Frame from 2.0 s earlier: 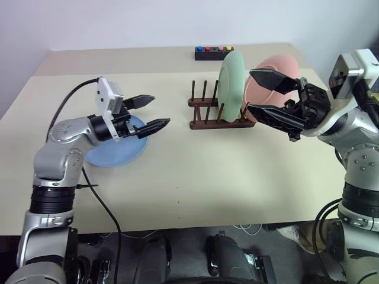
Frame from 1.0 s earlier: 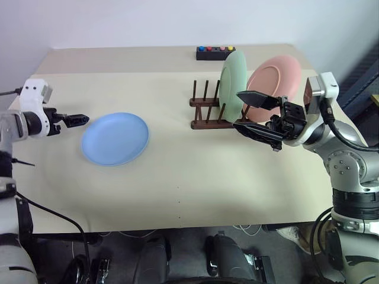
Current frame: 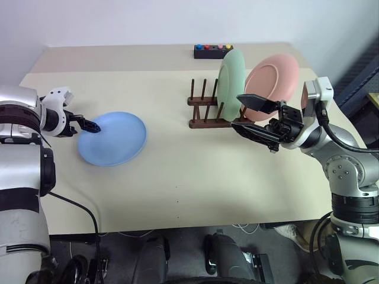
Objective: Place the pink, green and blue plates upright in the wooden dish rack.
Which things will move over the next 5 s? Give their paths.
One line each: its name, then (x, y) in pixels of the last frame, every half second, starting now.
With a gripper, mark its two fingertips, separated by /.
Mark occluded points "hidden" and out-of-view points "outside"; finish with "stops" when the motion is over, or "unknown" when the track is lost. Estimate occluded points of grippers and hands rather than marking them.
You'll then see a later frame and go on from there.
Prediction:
blue plate: (114, 139) (114, 139) (115, 138) (121, 137) (124, 134) (127, 124) (132, 112) (142, 104) (157, 92) (166, 79) (177, 76)
left gripper: (101, 130)/(91, 136) (98, 132)/(90, 137) (95, 135)/(91, 137) (92, 137)/(92, 138) (95, 133)/(95, 135) (98, 123)/(97, 124) (102, 113)/(100, 114) (111, 107)/(109, 107) (123, 94)/(121, 95) (129, 86)/(127, 87) (135, 81)/(133, 82)
right gripper: (230, 124)/(236, 97) (231, 124)/(237, 96) (231, 123)/(237, 96) (232, 122)/(238, 95) (232, 122)/(238, 95) (233, 122)/(239, 95) (234, 124)/(240, 95) (234, 125)/(242, 98) (232, 124)/(243, 103) (227, 125)/(242, 109) (216, 127)/(236, 115)

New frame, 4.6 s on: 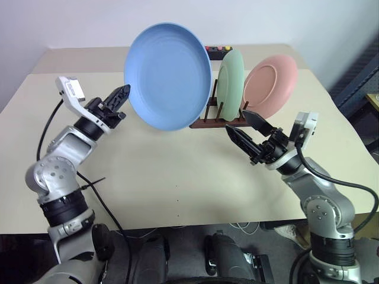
blue plate: (168, 77) (179, 76) (182, 75) (183, 74) (190, 81) (194, 85) (196, 87) (198, 87) (204, 79) (217, 59) (232, 27)
left gripper: (130, 85)/(129, 86) (136, 80)/(134, 82) (139, 78)/(137, 79) (140, 75)/(138, 76) (147, 78)/(145, 79) (151, 81)/(149, 82) (153, 79)/(151, 80) (155, 78)/(152, 78) (153, 82)/(145, 82) (141, 89)/(129, 86) (134, 105)/(120, 98)
right gripper: (226, 125)/(242, 111) (214, 127)/(234, 117) (216, 122)/(223, 129) (217, 115)/(212, 140) (205, 114)/(207, 137) (204, 113)/(207, 134) (202, 121)/(205, 134) (202, 130)/(204, 133) (204, 123)/(207, 127) (210, 108)/(213, 113) (217, 78)/(217, 84)

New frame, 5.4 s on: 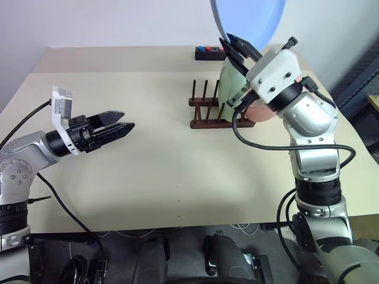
blue plate: (248, 0) (232, 0) (220, 18) (210, 41) (210, 54) (208, 63) (206, 72) (205, 81) (204, 85) stops
green plate: (231, 86) (231, 86) (231, 86) (231, 86) (232, 86) (233, 85) (235, 86) (240, 89) stops
left gripper: (135, 124)/(125, 114) (137, 126)/(127, 115) (137, 126)/(127, 112) (138, 121)/(129, 102) (139, 122)/(131, 104) (141, 124)/(132, 105) (142, 122)/(133, 103) (142, 120)/(132, 100) (143, 120)/(132, 100) (144, 121)/(133, 100) (146, 120)/(136, 99)
right gripper: (227, 33)/(220, 38) (233, 11)/(218, 15) (231, 21)/(217, 22) (220, 41)/(210, 41) (219, 51)/(210, 51) (217, 58)/(209, 58) (213, 68)/(207, 67) (211, 77)/(206, 76) (213, 76)/(208, 75) (217, 69)/(212, 68) (229, 56)/(224, 55)

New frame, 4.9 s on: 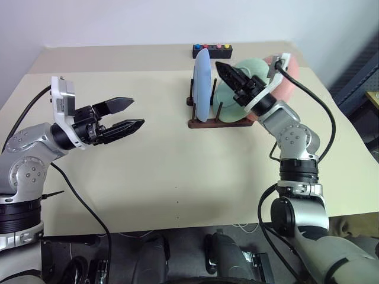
green plate: (242, 90) (242, 90) (242, 90) (242, 90) (241, 90) (238, 88) (233, 86) (230, 85) stops
left gripper: (145, 121)/(134, 100) (148, 119)/(138, 98) (150, 117)/(140, 97) (150, 117)/(141, 97) (151, 117)/(141, 97) (151, 118)/(142, 98) (152, 119)/(143, 99) (152, 120)/(143, 99) (153, 121)/(144, 101) (160, 129)/(152, 109) (167, 138)/(161, 117)
right gripper: (220, 63)/(216, 62) (250, 63)/(246, 62) (277, 70)/(273, 71) (276, 86)/(272, 87) (268, 93)/(265, 94) (262, 89)/(259, 89) (252, 88)/(249, 89) (246, 88)/(243, 89) (271, 71)/(268, 72) (303, 70)/(299, 71) (308, 80)/(304, 82)

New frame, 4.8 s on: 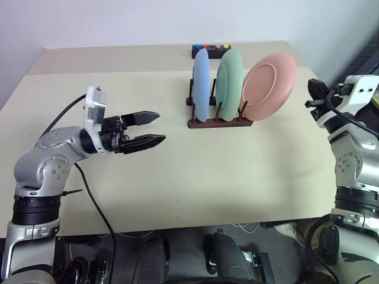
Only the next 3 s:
pink plate: (271, 88) (269, 87) (264, 86) (256, 85) stops
left gripper: (166, 137)/(160, 115) (168, 140)/(163, 119) (170, 142)/(165, 121) (170, 142)/(164, 121) (169, 141)/(163, 120) (163, 133)/(156, 113) (160, 129)/(152, 108)
right gripper: (313, 79)/(309, 80) (301, 83)/(296, 84) (288, 83)/(284, 85) (278, 78)/(274, 79) (293, 69)/(288, 70) (270, 88)/(261, 102) (256, 99)/(244, 121)

